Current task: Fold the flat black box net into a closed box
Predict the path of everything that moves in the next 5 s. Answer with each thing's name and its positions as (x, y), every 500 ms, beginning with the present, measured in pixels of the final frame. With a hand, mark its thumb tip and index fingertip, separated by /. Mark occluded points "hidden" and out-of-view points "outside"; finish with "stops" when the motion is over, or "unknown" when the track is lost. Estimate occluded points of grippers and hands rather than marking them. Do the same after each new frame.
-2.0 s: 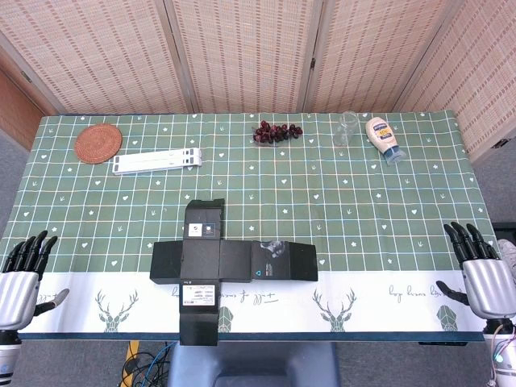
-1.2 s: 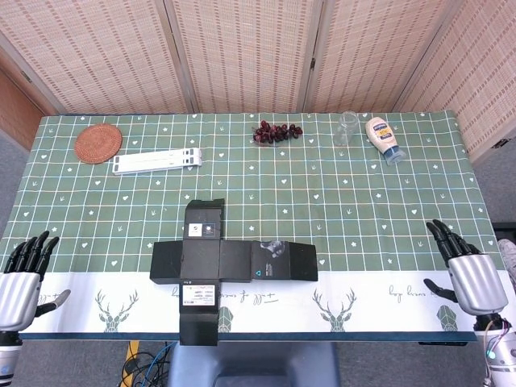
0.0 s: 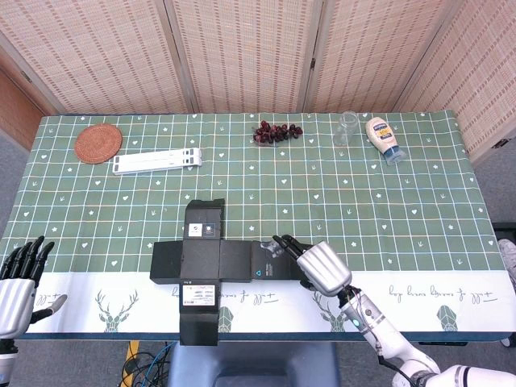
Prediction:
black cardboard box net: (222, 267) (222, 267) (222, 267) (221, 265) (191, 262) (235, 281) (272, 255) (281, 264) (278, 264) (257, 256) (244, 249)
left robot hand: (66, 296)/(54, 243) (62, 298)/(49, 245) (60, 300)/(48, 247) (60, 300)/(46, 248) (54, 302)/(39, 248) (55, 302)/(40, 249) (62, 303)/(50, 249) (64, 304)/(52, 251) stops
right robot hand: (301, 281)/(273, 237) (281, 286)/(253, 244) (271, 284)/(243, 244) (256, 274)/(233, 243) (237, 267)/(227, 252) (248, 247)/(237, 230) (280, 233)/(270, 216) (288, 244)/(274, 224) (287, 248)/(271, 225) (277, 251)/(260, 214) (270, 259)/(251, 216)

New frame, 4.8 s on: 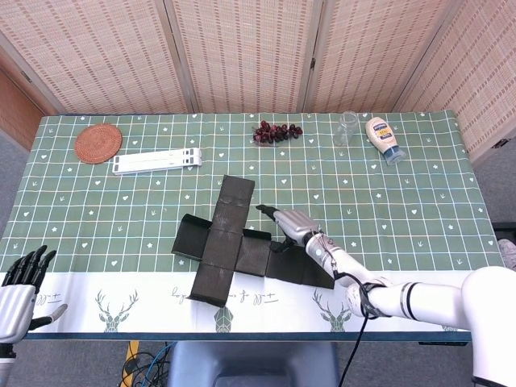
black cardboard box net: (244, 249) (244, 249) (244, 249) (243, 242) (242, 229) (242, 226) (242, 226) (242, 226) (242, 226) (241, 226) (238, 228)
left robot hand: (67, 305)/(56, 252) (66, 305)/(55, 252) (64, 306)/(53, 253) (63, 307)/(51, 253) (68, 300)/(59, 247) (87, 280)/(90, 237) (120, 276)/(131, 237) (140, 274)/(153, 237) (144, 273)/(157, 238) (147, 276)/(160, 242) (154, 281)/(167, 249)
right robot hand: (272, 249)/(256, 207) (266, 273)/(242, 229) (262, 283)/(233, 240) (264, 266)/(237, 228) (271, 248)/(248, 209) (289, 233)/(264, 188) (321, 217)/(304, 179) (337, 213)/(325, 181) (337, 216)/(325, 186) (333, 217)/(321, 187) (330, 219)/(318, 188)

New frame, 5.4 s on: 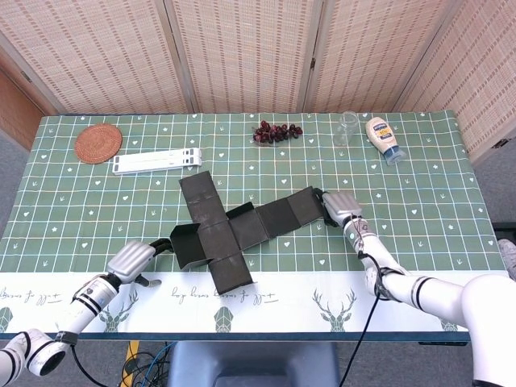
black cardboard box net: (234, 230) (226, 233) (220, 236) (215, 238) (211, 240) (206, 242) (203, 243) (200, 243) (203, 243) stops
left robot hand: (160, 282)/(174, 250) (157, 283)/(170, 250) (151, 283)/(164, 249) (143, 281)/(157, 249) (144, 282)/(159, 250) (146, 284)/(162, 251) (148, 283)/(163, 250) (151, 283)/(166, 250) (150, 282)/(166, 248) (144, 279)/(160, 243) (132, 273)/(144, 234)
right robot hand: (327, 222)/(314, 190) (320, 226)/(307, 194) (316, 229)/(302, 197) (313, 231)/(298, 200) (308, 235)/(293, 203) (298, 240)/(282, 208) (288, 244)/(271, 212) (280, 249)/(262, 217) (284, 242)/(268, 215) (300, 246)/(285, 204) (296, 245)/(274, 198)

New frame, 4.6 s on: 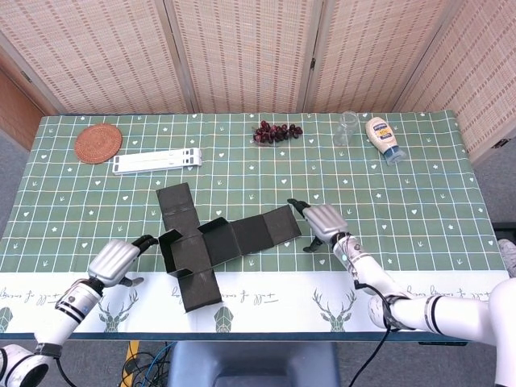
black cardboard box net: (210, 244) (206, 245) (206, 245) (206, 245) (206, 245) (206, 245) (206, 246) (225, 242) (231, 243) (229, 245) (226, 247)
left robot hand: (143, 279)/(158, 242) (129, 272)/(140, 232) (118, 273)/(126, 232) (112, 277)/(120, 235) (107, 279)/(114, 238) (106, 281)/(112, 239) (106, 279)/(111, 237) (120, 272)/(130, 230) (152, 266)/(164, 222) (176, 267)/(181, 218) (190, 272)/(188, 218)
right robot hand: (304, 249)/(288, 201) (293, 244)/(270, 197) (269, 251)/(240, 212) (260, 252)/(233, 217) (245, 251)/(227, 219) (245, 251)/(229, 219) (246, 249)/(230, 219) (265, 248)/(248, 215) (273, 249)/(254, 215) (264, 247)/(246, 216) (250, 248)/(229, 220)

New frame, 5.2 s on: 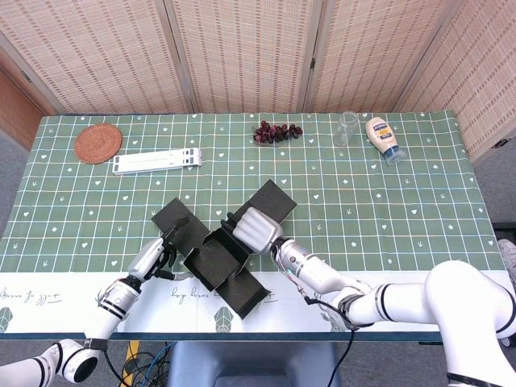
black cardboard box net: (224, 248) (221, 250) (220, 251) (218, 253) (222, 255) (226, 257) (228, 261) (225, 259) (218, 251) (197, 235) (182, 214)
left robot hand: (193, 274)/(189, 219) (200, 283)/(198, 232) (203, 288)/(204, 238) (207, 294)/(206, 244) (212, 296)/(211, 246) (214, 296)/(210, 251) (213, 295)/(208, 253) (210, 295)/(204, 254) (201, 289)/(194, 248) (180, 275)/(173, 233) (163, 256)/(153, 216)
right robot hand: (244, 250)/(222, 223) (236, 253)/(214, 228) (232, 255)/(210, 233) (229, 258)/(207, 238) (228, 259)/(212, 244) (229, 261)/(214, 247) (234, 265)/(215, 251) (250, 280)/(210, 244) (242, 273)/(210, 237) (271, 251)/(241, 221) (281, 260)/(248, 223)

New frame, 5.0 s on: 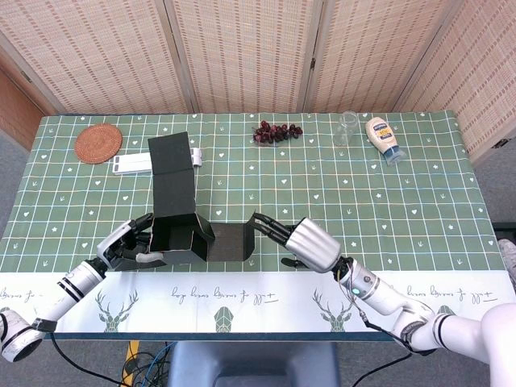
black cardboard box net: (182, 214) (185, 219) (183, 222) (177, 219) (183, 226) (187, 233) (198, 247) (203, 252) stops
left robot hand: (163, 256)/(153, 216) (161, 258)/(158, 216) (157, 256)/(159, 214) (151, 253)/(152, 212) (156, 259)/(159, 219) (167, 268)/(170, 226) (187, 284)/(187, 240) (195, 291)/(194, 246) (197, 293)/(197, 248) stops
right robot hand: (281, 260)/(248, 223) (255, 259)/(227, 228) (239, 266)/(212, 239) (240, 267)/(217, 239) (226, 270)/(204, 244) (222, 270)/(199, 245) (220, 277)/(195, 255) (222, 282)/(197, 264) (224, 286)/(207, 274) (226, 288)/(213, 278) (226, 289)/(212, 280)

